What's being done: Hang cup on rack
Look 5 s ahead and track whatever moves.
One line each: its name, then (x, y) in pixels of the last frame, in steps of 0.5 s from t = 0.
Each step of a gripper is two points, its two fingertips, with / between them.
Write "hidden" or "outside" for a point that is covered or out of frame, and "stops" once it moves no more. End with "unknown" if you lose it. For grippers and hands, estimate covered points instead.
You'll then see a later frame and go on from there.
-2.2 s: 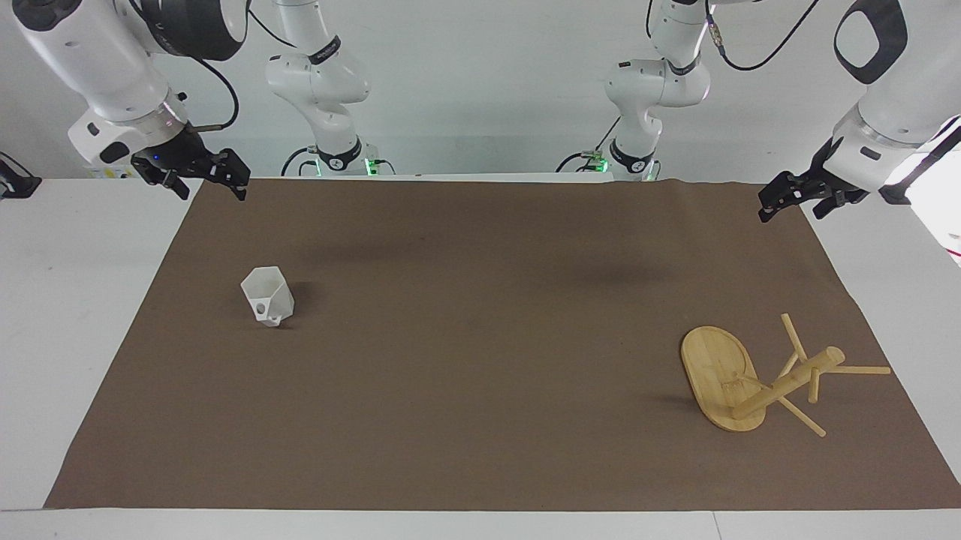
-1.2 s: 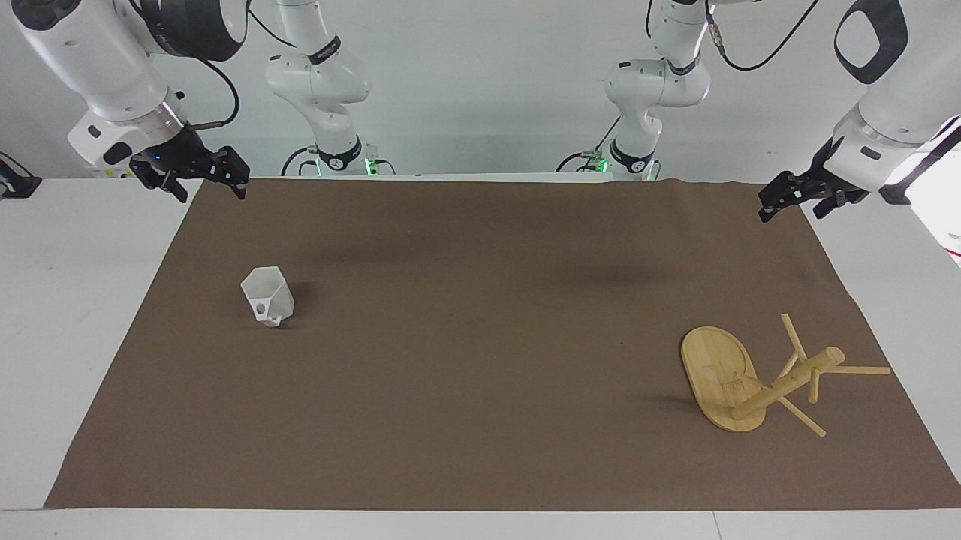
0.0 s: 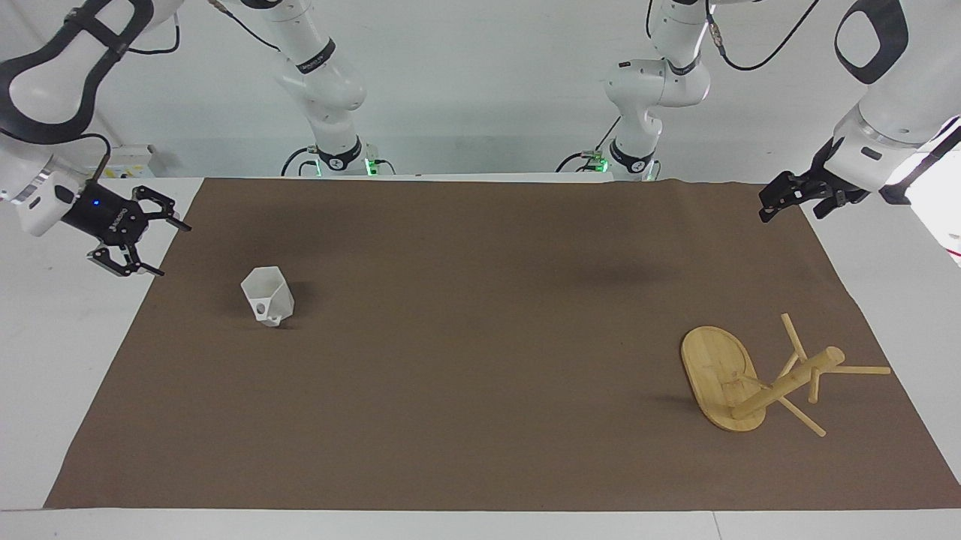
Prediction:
white faceted cup: (267, 295) (267, 295) (267, 295) (267, 295) (267, 295) (267, 295) (276, 296) (338, 306) (446, 313) (530, 301) (562, 289)
robot's left gripper: (768, 216)/(820, 211) (768, 216)/(820, 211) (768, 216)/(820, 211) (768, 216)/(820, 211) (768, 216)/(820, 211) (768, 216)/(820, 211) (768, 216)/(820, 211) (768, 216)/(820, 211) (758, 216)/(809, 212) (645, 234)/(695, 230) (593, 248)/(642, 246)
robot's right gripper: (178, 276)/(200, 235) (220, 295)/(232, 257) (230, 303)/(241, 266) (242, 304)/(251, 267) (270, 317)/(277, 281) (281, 315)/(288, 281) (292, 313)/(297, 285) (348, 316)/(350, 285) (467, 341)/(473, 307) (538, 325)/(545, 291) (567, 310)/(575, 278)

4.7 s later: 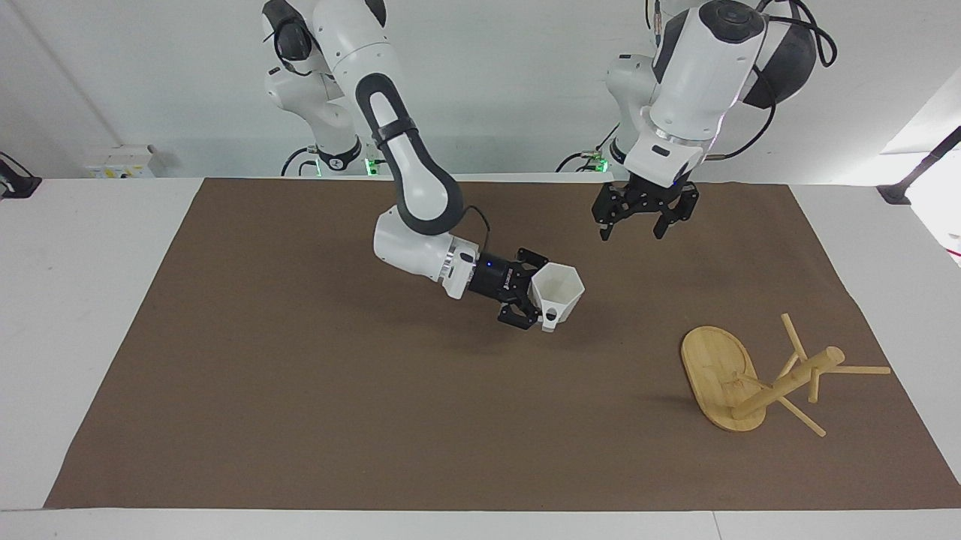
white faceted cup: (556, 293) (568, 285) (572, 282) (572, 282) (577, 287) (613, 300) (655, 321) (674, 344) (689, 359) (699, 364) (712, 366)
robot's left gripper: (608, 238)/(657, 235) (584, 266)/(631, 263) (583, 278)/(606, 276) (592, 279)/(595, 278) (595, 280)/(597, 279) (631, 291)/(632, 291) (676, 308)/(677, 308) (684, 337)/(685, 336) (700, 344)/(700, 343) (705, 348)/(705, 347) (715, 350)/(716, 349)
robot's right gripper: (559, 316)/(567, 283) (572, 303)/(580, 271) (573, 302)/(581, 270) (573, 302)/(581, 270) (560, 311)/(573, 271) (470, 325)/(483, 283) (348, 307)/(359, 260) (264, 267)/(295, 225) (191, 207)/(243, 190) (179, 181)/(232, 179) (185, 172)/(237, 171)

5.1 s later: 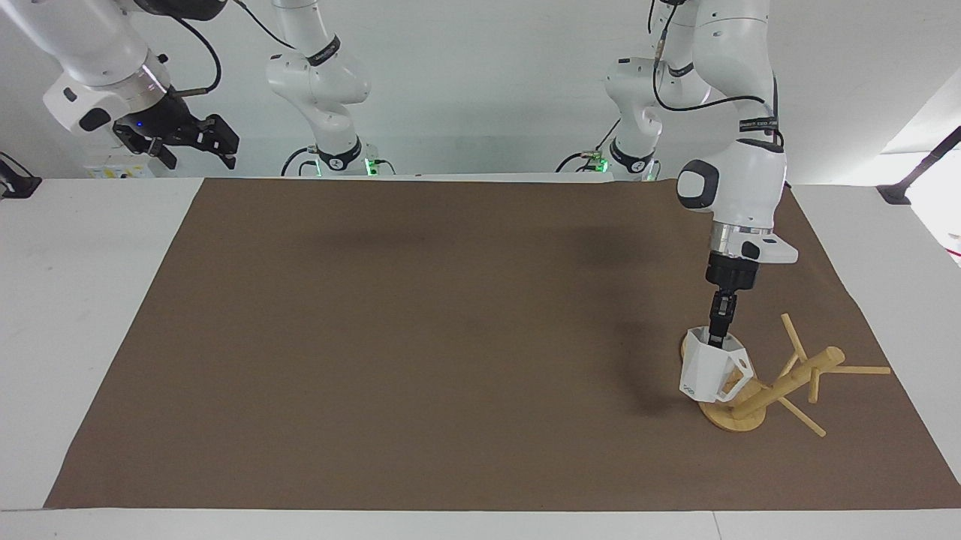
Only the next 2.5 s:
white faceted cup: (715, 366) (724, 368) (729, 377) (739, 386) stops
robot's left gripper: (717, 350)/(717, 349) (726, 350)/(726, 349) (727, 352)/(728, 346) (715, 338)/(718, 320) (734, 274)/(750, 251) (739, 245)/(785, 236)

